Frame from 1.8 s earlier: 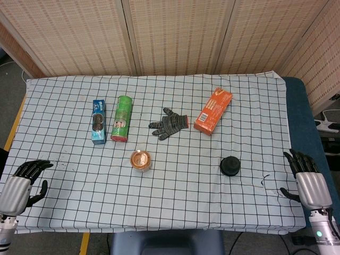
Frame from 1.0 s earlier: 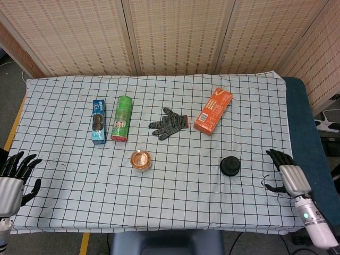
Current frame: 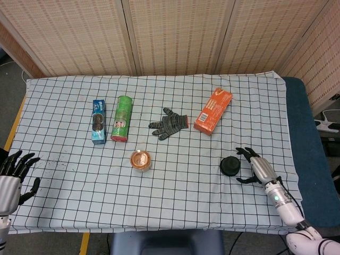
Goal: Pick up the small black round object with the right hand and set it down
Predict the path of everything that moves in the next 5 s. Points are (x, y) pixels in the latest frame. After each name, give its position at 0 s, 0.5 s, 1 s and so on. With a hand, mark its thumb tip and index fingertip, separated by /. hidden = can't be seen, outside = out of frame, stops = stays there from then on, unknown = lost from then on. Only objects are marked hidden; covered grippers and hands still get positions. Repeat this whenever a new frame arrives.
black dice cup cover: (231, 166) (231, 166) (230, 166) (231, 168) (236, 166) (242, 161) (252, 156) (260, 158) (241, 161) (246, 162) (240, 164)
black round base with dice: (229, 167) (229, 167) (229, 167) (230, 169) (236, 167) (241, 162) (252, 156) (261, 158) (237, 160) (245, 161) (240, 164)
right robot hand: (236, 178)/(236, 149) (232, 176)/(232, 148) (228, 177)/(226, 150) (228, 178)/(225, 157) (233, 176)/(231, 156) (237, 172)/(237, 150) (247, 167)/(246, 145) (259, 169)/(254, 146) (233, 173)/(234, 146) (241, 174)/(240, 149) (236, 175)/(234, 152)

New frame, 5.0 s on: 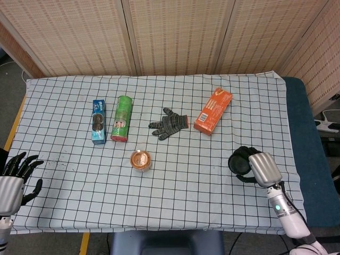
black dice cup cover: (240, 164) (251, 160) (241, 161) (241, 164) (247, 169) (249, 169) (249, 163) (249, 161) (252, 162) (259, 161) (272, 163)
black round base with dice: (240, 164) (252, 160) (241, 161) (241, 164) (246, 169) (248, 170) (247, 169) (247, 169) (249, 171) stops
right robot hand: (236, 175)/(234, 152) (249, 172)/(247, 149) (238, 173)/(236, 150) (238, 175)/(236, 153) (244, 179)/(241, 158) (248, 180)/(244, 156) (249, 176)/(248, 151) (253, 173)/(251, 148) (255, 172)/(249, 151) (259, 173)/(253, 152) (270, 176)/(266, 154)

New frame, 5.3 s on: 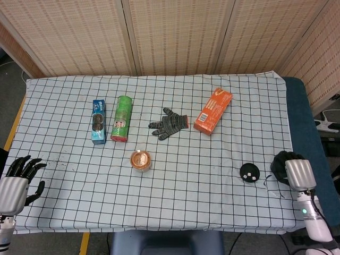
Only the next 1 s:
black dice cup cover: (282, 167) (276, 168) (274, 169)
right robot hand: (278, 179)/(275, 158) (273, 177)/(269, 156) (267, 178)/(266, 144)

